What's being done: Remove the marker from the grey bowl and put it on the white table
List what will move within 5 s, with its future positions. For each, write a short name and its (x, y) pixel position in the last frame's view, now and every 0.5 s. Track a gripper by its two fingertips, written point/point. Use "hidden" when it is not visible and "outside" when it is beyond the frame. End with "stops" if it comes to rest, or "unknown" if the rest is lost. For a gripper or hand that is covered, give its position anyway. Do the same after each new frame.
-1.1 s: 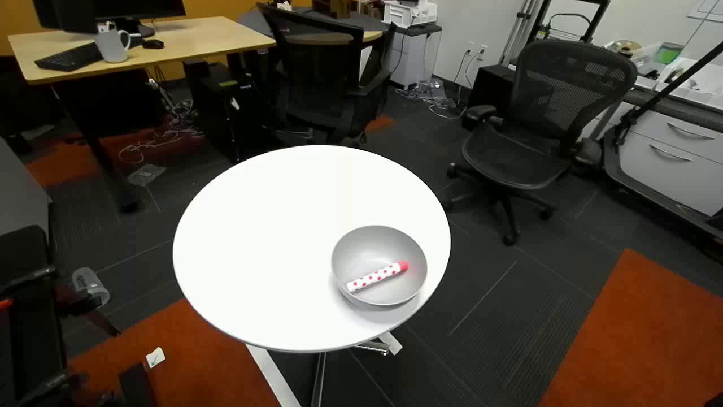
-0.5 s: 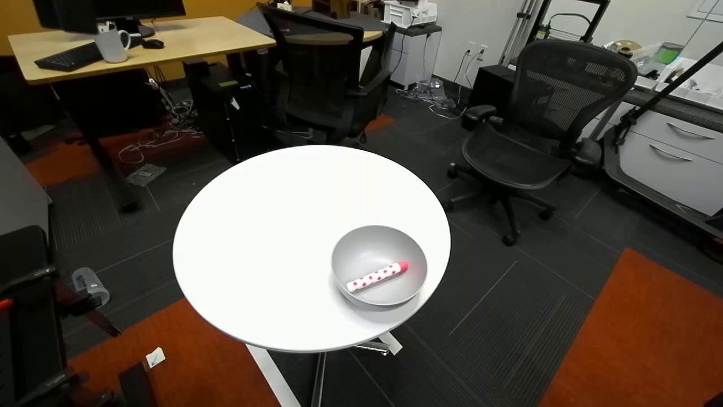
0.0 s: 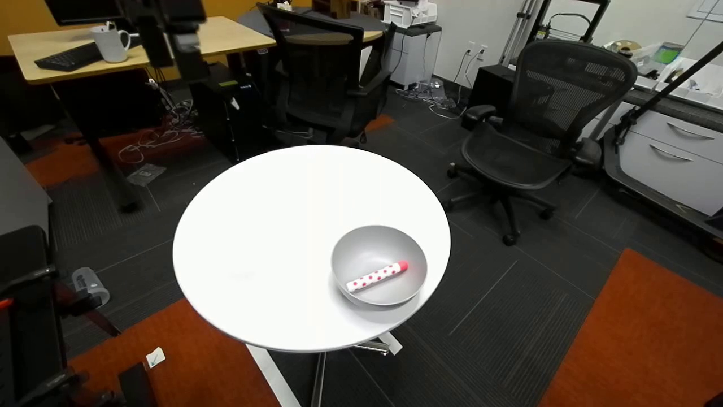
white marker with red dots: (377, 277) (377, 277) (377, 277) (377, 277) (377, 277) (377, 277) (377, 277) (378, 274) (387, 227) (360, 183) (295, 156)
gripper: (203, 80)/(170, 68) (326, 166)/(291, 142) (376, 216)/(345, 186) (396, 246)/(368, 213) (399, 267)/(375, 233) (397, 281)/(374, 247) (393, 287)/(377, 262) (392, 279)/(387, 272) (408, 247)/(402, 240) (383, 169)/(375, 165) (309, 154)/(303, 151)

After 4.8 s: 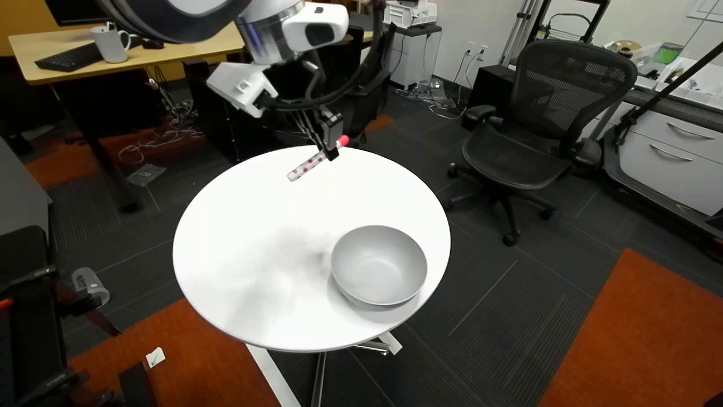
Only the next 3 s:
white marker with red dots: (319, 158) (262, 153) (248, 166) (260, 190) (264, 196) stops
gripper: (336, 156)/(330, 153) (276, 149)/(269, 147) (259, 164)/(252, 162) (271, 187)/(264, 185) (285, 181)/(265, 176) (294, 135)/(259, 130) (290, 121)/(254, 118)

